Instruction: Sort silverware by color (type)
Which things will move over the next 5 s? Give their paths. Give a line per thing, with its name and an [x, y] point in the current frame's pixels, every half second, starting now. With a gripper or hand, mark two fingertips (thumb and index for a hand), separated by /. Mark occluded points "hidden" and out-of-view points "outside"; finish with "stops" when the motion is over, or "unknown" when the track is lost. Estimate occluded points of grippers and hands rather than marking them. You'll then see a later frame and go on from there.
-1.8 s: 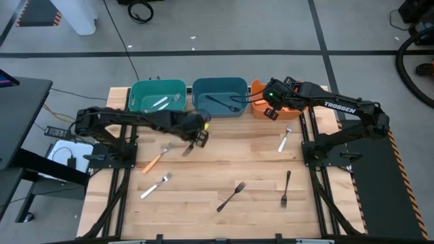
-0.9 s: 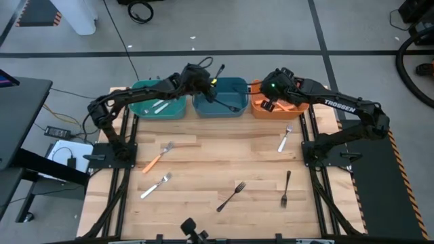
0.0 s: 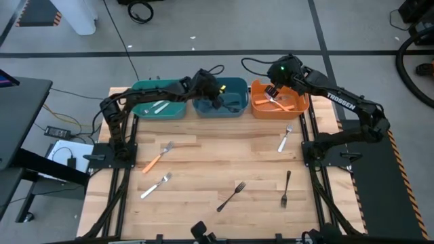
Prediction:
white-handled fork: [285, 138] [285, 138] [285, 138] [285, 138] [285, 138] [284, 138] [285, 139] [286, 142] [286, 147] [279, 147] [259, 125]
robot's left gripper: [219, 90]/[221, 92] [211, 98]/[213, 102] [203, 116]/[204, 120] [206, 123]/[206, 127] [208, 130]/[209, 134] [212, 129]/[212, 133] [212, 128]/[213, 133] [213, 128]/[213, 132] [212, 128]/[213, 132] [212, 125]/[212, 129] [224, 123]/[225, 127]
robot's right gripper: [273, 76]/[276, 72] [277, 87]/[280, 83] [281, 112]/[285, 111] [284, 128]/[289, 128] [286, 135]/[291, 136] [285, 137]/[289, 138] [284, 136]/[288, 137] [286, 138]/[288, 139] [285, 142]/[285, 142] [278, 144]/[278, 144] [251, 127]/[251, 127]

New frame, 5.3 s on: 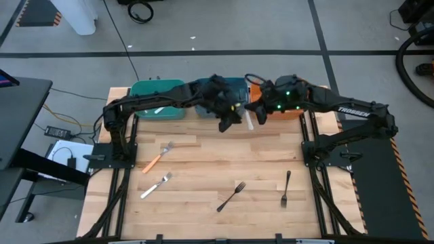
white-handled fork: [247, 113] [249, 105] [247, 102] [246, 98] [234, 95] [197, 95] [164, 97] [163, 99] [160, 103] stops
robot's left gripper: [240, 118]/[241, 122] [247, 101]/[247, 103] [249, 102]/[249, 104] [249, 102]/[249, 103] [242, 96]/[242, 96] [200, 96]/[201, 97] [166, 89]/[167, 91] [164, 94]/[165, 95] [162, 94]/[165, 97] [170, 101]/[172, 104] [175, 112]/[176, 117]
robot's right gripper: [245, 108]/[245, 108] [248, 101]/[248, 101] [246, 98]/[246, 98] [246, 95]/[246, 95] [249, 84]/[252, 80] [256, 73]/[259, 70] [262, 65]/[265, 62] [264, 64]/[267, 61] [260, 68]/[263, 65] [239, 103]/[239, 99] [259, 136]/[262, 134]

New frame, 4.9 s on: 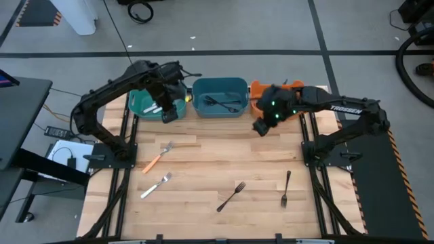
black fork: [286, 190] [286, 190] [286, 190] [286, 190] hidden hidden [285, 190] hidden [268, 152] [251, 113] [245, 86]
robot's left gripper: [174, 110]/[175, 114] [177, 116]/[177, 120] [178, 115]/[178, 120] [179, 114]/[180, 119] [180, 114]/[180, 118] [180, 114]/[180, 118] [180, 114]/[180, 118] [179, 114]/[179, 119] [184, 111]/[184, 116] [208, 97]/[209, 102] [230, 82]/[232, 85]
robot's right gripper: [252, 130]/[254, 128] [271, 145]/[275, 144] [282, 167]/[286, 167] [284, 183]/[288, 183] [284, 191]/[289, 191] [285, 193]/[289, 194] [285, 193]/[285, 193] [280, 185]/[280, 185] [268, 157]/[268, 157] [250, 117]/[250, 117] [242, 90]/[243, 90]

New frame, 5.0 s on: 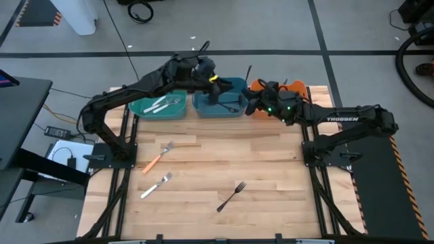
black fork: [245, 86] [242, 86] [239, 86] [237, 85] [223, 84] [218, 96] [218, 98] [218, 103] stops
gloved human hand: outside outside outside outside outside [207, 237]/[204, 229] [208, 238]/[205, 230] [195, 241]/[192, 230] outside outside outside
robot's left gripper: [230, 82]/[232, 85] [239, 81]/[241, 84] [243, 84]/[245, 86] [241, 80]/[241, 80] [230, 78]/[230, 78] [223, 86]/[223, 86] [223, 86]/[223, 88] [212, 78]/[213, 82] [179, 112]/[181, 115] [169, 136]/[171, 138] [159, 150]/[161, 153]

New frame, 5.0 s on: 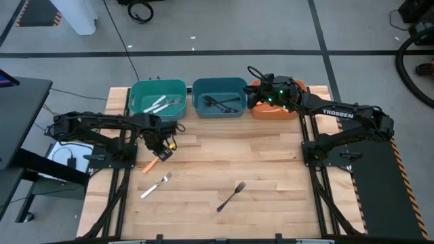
orange-handled fork: [158, 158] [158, 158] [157, 158] [172, 140] [189, 119] [206, 106] [224, 97] [237, 90] [243, 91] [262, 96] [276, 105]
robot's left gripper: [158, 151]/[161, 153] [162, 151]/[164, 153] [159, 154]/[162, 156] [161, 155]/[161, 156] [188, 125]/[189, 125] [213, 87]/[214, 87] [235, 83]/[236, 83] [239, 85]/[239, 86] [238, 84]/[239, 86] [226, 90]/[228, 92] [194, 117]/[195, 120]
robot's right gripper: [243, 89]/[246, 87] [243, 89]/[246, 87] [243, 89]/[246, 87] [242, 90]/[244, 88] [240, 104]/[241, 102] [238, 111]/[240, 109] [235, 103]/[237, 100] [233, 94]/[236, 92] [234, 95]/[236, 94] [262, 97]/[263, 96] [277, 98]/[279, 95]

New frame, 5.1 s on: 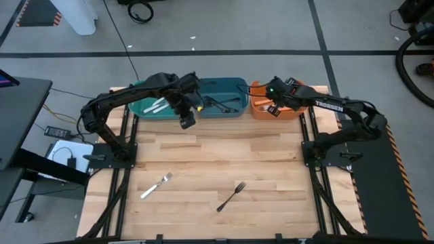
white-handled fork: [156, 186] [156, 186] [156, 186] [156, 186] [156, 186] [156, 186] [156, 186] [156, 186] [155, 185] [161, 169] [171, 142]
robot's left gripper: [192, 118]/[193, 121] [179, 130]/[180, 133] [173, 136]/[174, 140] [158, 156]/[160, 159] [157, 172]/[159, 175] [154, 181]/[156, 184] [157, 181]/[159, 184] [159, 183]/[161, 186] [157, 182]/[157, 182] [163, 175]/[163, 175] [174, 138]/[174, 138]
robot's right gripper: [278, 97]/[280, 95] [278, 98]/[281, 94] [282, 94]/[285, 90] [278, 91]/[282, 87] [275, 88]/[279, 84] [275, 88]/[279, 84] [276, 87]/[279, 84] [276, 87]/[279, 84] [276, 87]/[279, 84] [275, 87]/[279, 84] [272, 89]/[276, 86]

